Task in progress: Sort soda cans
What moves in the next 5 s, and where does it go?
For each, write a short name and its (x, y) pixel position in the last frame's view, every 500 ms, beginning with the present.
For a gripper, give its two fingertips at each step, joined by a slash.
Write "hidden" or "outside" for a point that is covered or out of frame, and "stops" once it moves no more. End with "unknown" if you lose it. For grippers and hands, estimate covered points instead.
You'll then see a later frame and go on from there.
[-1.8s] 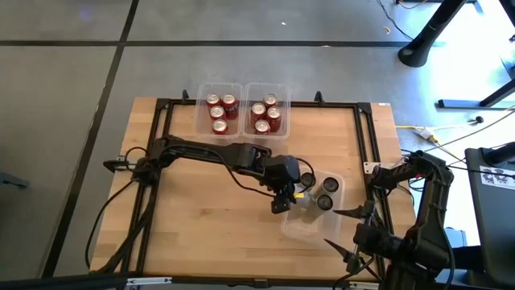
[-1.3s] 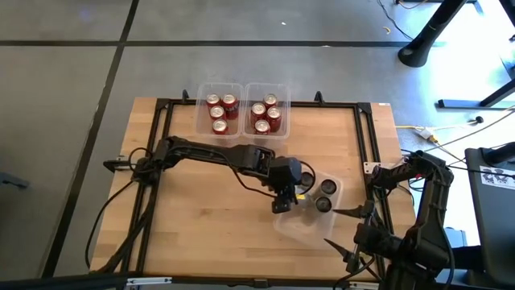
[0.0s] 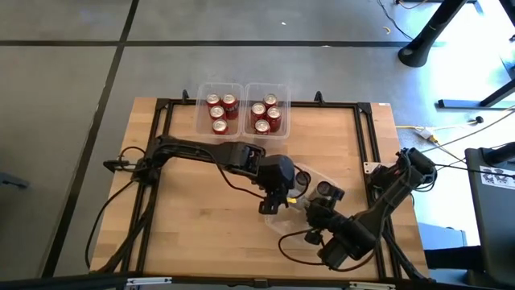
silver can: (294, 198) (293, 199) (295, 199) (295, 200) (295, 200) (295, 200) (295, 200) (295, 200) (295, 199) (293, 193) (295, 183)
silver can: (300, 184) (300, 184) (300, 184) (300, 184) (300, 184) (300, 184) (300, 184) (300, 184) (299, 183) (293, 177) (292, 167)
silver can: (320, 193) (320, 193) (320, 193) (320, 193) (320, 193) (320, 193) (320, 193) (320, 193) (319, 191) (311, 182) (309, 168)
silver can: (311, 208) (311, 208) (311, 208) (311, 208) (311, 208) (311, 208) (311, 208) (311, 208) (310, 206) (308, 198) (311, 185)
clear plastic container: (303, 206) (302, 206) (302, 206) (302, 206) (302, 206) (302, 206) (302, 206) (302, 206) (302, 205) (301, 197) (303, 184)
robot's left gripper: (285, 186)/(284, 201) (286, 187)/(284, 202) (295, 187)/(293, 203) (293, 189)/(291, 204) (297, 190)/(295, 205) (298, 190)/(297, 205) (294, 187)/(291, 207) (254, 177)/(253, 199) (223, 185)/(224, 207) stops
robot's right gripper: (305, 206)/(309, 199) (300, 204)/(301, 202) (298, 203)/(298, 203) (303, 211)/(303, 211) (308, 220)/(308, 220) (308, 220)/(308, 220) (308, 222)/(308, 222) (293, 242)/(295, 233) (287, 242)/(292, 230) (290, 236)/(291, 234) (303, 216)/(304, 214)

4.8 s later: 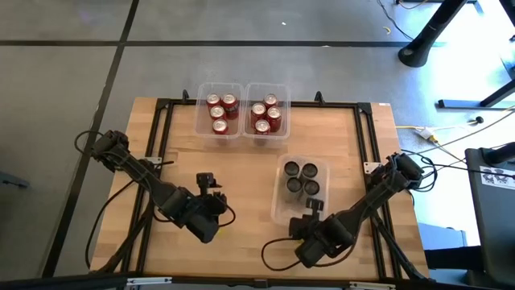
silver can: (292, 190) (299, 172) (304, 154) (307, 136) (304, 121) (304, 119) stops
silver can: (289, 174) (298, 156) (303, 140) (306, 123) (302, 109) (301, 107) stops
silver can: (307, 176) (314, 157) (317, 142) (320, 125) (315, 110) (315, 108) stops
silver can: (307, 193) (315, 174) (320, 156) (322, 138) (318, 122) (317, 120) stops
clear plastic container: (300, 192) (308, 172) (314, 154) (317, 134) (315, 119) (314, 117) stops
robot's left gripper: (221, 186)/(223, 207) (221, 186)/(222, 207) (221, 186)/(222, 207) (222, 186)/(222, 207) (222, 186)/(222, 207) (222, 185)/(222, 206) (222, 185)/(222, 206) (222, 185)/(222, 205) (222, 185)/(222, 205) (222, 176)/(223, 197) (235, 149)/(233, 170)
robot's right gripper: (300, 226)/(300, 223) (310, 203)/(310, 201) (316, 182)/(317, 181) (319, 161)/(319, 160) (318, 143)/(318, 142) (316, 137)/(316, 136) (315, 137)/(315, 136) (314, 138)/(314, 136) (311, 136)/(311, 129) (303, 147)/(305, 139) (302, 154)/(302, 150)

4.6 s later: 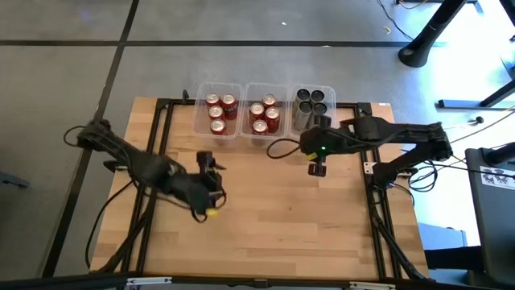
robot's left gripper: (225, 170)/(226, 192) (233, 142)/(232, 161) (219, 138)/(219, 144) (216, 144)/(216, 146) (209, 148)/(209, 148) (204, 150)/(204, 151) (200, 150)/(200, 151) (204, 153)/(204, 154) stops
robot's right gripper: (303, 151)/(304, 142) (304, 153)/(304, 152) (315, 153)/(315, 153) (319, 155)/(319, 155) (321, 159)/(321, 159) (324, 157)/(324, 156) (325, 158)/(325, 158) (323, 163)/(323, 163) (323, 170)/(323, 170) stops

